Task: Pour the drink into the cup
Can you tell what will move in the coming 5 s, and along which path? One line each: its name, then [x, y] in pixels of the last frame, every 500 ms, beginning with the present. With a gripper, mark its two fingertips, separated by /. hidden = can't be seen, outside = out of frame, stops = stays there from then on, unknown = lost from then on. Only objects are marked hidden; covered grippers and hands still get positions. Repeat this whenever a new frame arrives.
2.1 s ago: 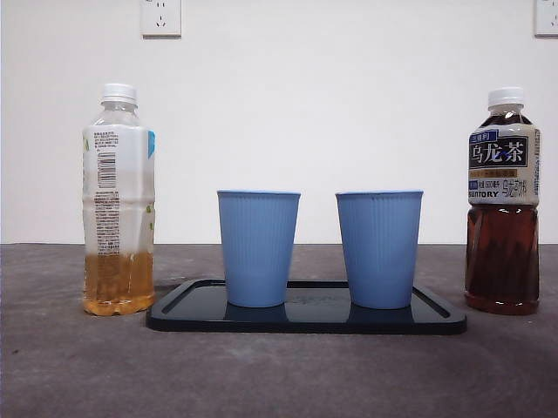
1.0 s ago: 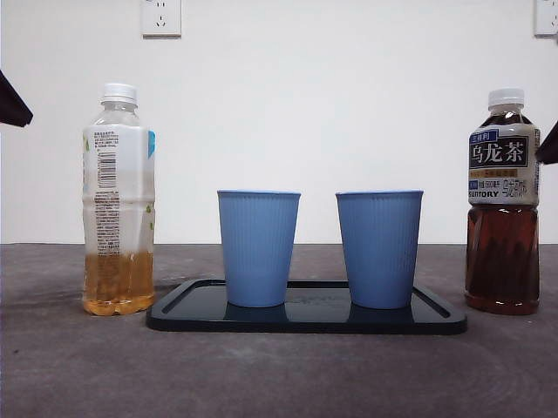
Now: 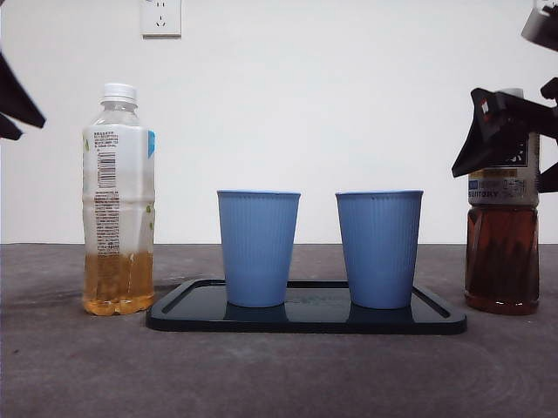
dark oolong tea bottle: [503, 203] [511, 204] [523, 185] [518, 156] [514, 149] [508, 146] [504, 146] [507, 137] [501, 140] [495, 183] [494, 192]
left gripper: [44, 124]/[20, 136] [65, 112]/[5, 140] [69, 108]/[4, 138] [70, 107]/[4, 137] [70, 108]/[4, 138] [70, 108]/[5, 138] [73, 107]/[7, 138] stops
right gripper: [453, 174]/[528, 191] [465, 186]/[529, 197] [485, 178]/[527, 179] [486, 169]/[513, 159] [496, 180]/[505, 162] [499, 183]/[501, 165] [494, 182]/[498, 163] [482, 164]/[504, 143] [464, 136]/[512, 135] [457, 175]/[503, 176] [457, 184]/[502, 184]

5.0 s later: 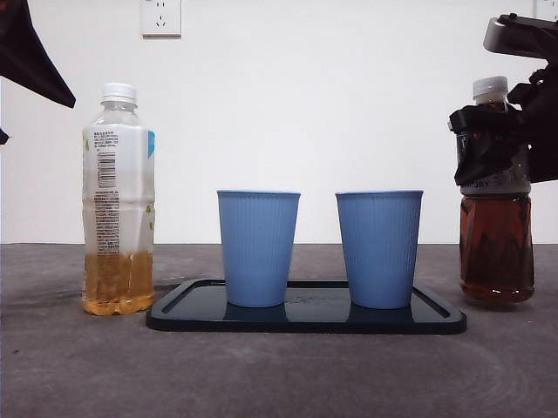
dark oolong tea bottle: [494, 192] [500, 204] stops
clear bottle with amber drink: [119, 201] [119, 201] [119, 201] [119, 201] [119, 201] [119, 202] [100, 147] [112, 148] [111, 156] [120, 163] [125, 163]
left gripper: [74, 104]/[8, 138] [79, 132]/[12, 166] [97, 141]/[31, 173] [128, 158]/[70, 181] [155, 172]/[103, 185] [151, 179]/[111, 185] [143, 134]/[102, 124] [157, 154]/[136, 139] [148, 176]/[145, 156] [156, 188]/[160, 168] [161, 187]/[162, 166]
right gripper: [457, 184]/[502, 185] [445, 177]/[523, 180] [463, 125]/[544, 135] outside outside outside outside outside outside outside outside

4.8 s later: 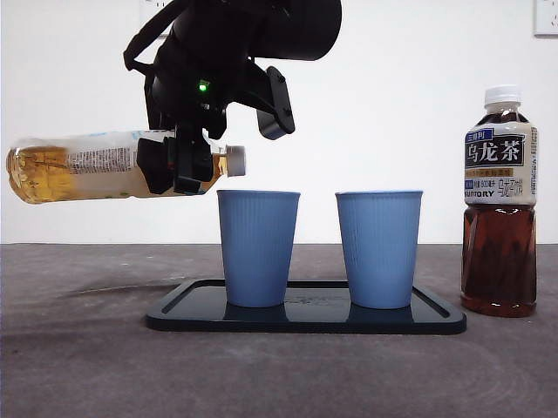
clear bottle with amber drink: [124, 166] [126, 154] [115, 40] [107, 119] [107, 176] [105, 196] [96, 202] stops
left gripper: [158, 193]/[163, 172] [167, 174]/[159, 152] [152, 33]/[111, 27] [142, 107]/[99, 105] [140, 160]/[96, 161] [149, 166]/[89, 169] [128, 90]/[43, 107] [99, 11]/[6, 43] outside outside outside

